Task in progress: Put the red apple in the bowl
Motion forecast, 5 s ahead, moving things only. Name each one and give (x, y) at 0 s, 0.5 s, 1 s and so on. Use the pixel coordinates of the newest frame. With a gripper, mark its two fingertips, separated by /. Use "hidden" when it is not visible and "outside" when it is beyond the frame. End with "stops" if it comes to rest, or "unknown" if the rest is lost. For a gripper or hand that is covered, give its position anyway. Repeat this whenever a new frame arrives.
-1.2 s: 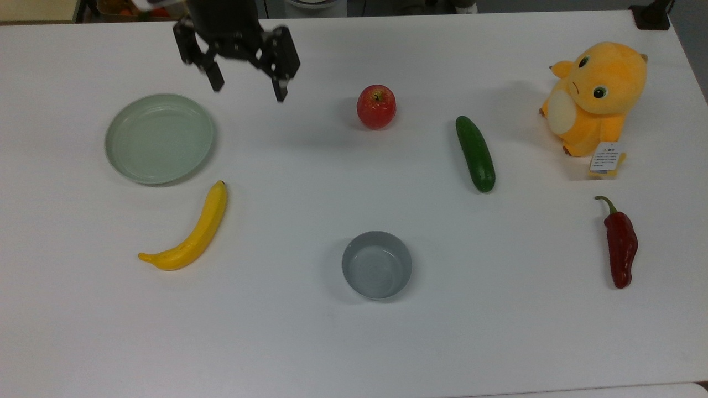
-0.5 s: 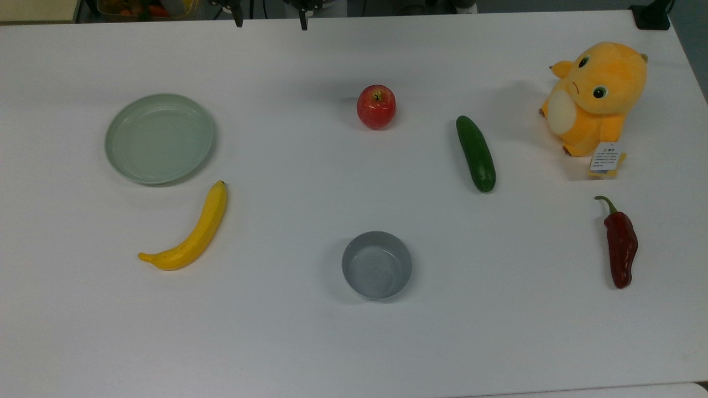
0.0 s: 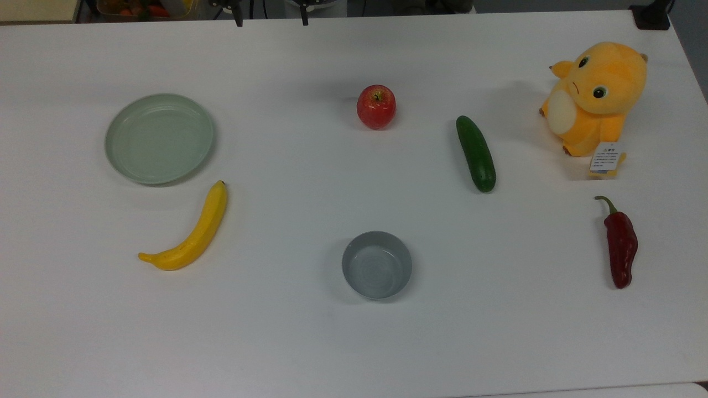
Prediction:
red apple: (376, 107) (376, 107) (376, 107) (376, 107) (376, 107) (376, 107) (376, 107) (373, 113) (367, 133) (364, 172) (365, 205)
gripper: (239, 29)/(299, 26) (286, 56)/(342, 49) (315, 74)/(370, 68) (341, 78)/(390, 73) (345, 89)/(392, 84) (357, 101)/(402, 95) (360, 104)/(397, 98) (365, 107)/(396, 101) (351, 130)/(388, 127) (349, 172)/(388, 177) (348, 199)/(386, 211)

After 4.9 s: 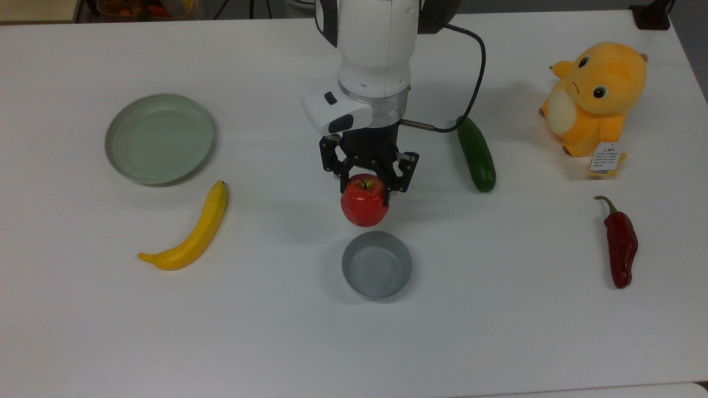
red apple: (365, 200) (364, 218) (370, 240) (373, 250) (376, 256) stops
gripper: (349, 194)/(388, 205) (350, 209)/(385, 226) (359, 231)/(390, 251) (362, 239)/(393, 259) (363, 231)/(406, 259) (359, 210)/(408, 232) (356, 151)/(410, 155) (326, 102)/(381, 106) (308, 74)/(364, 79) (300, 75)/(355, 80) (302, 76)/(357, 79)

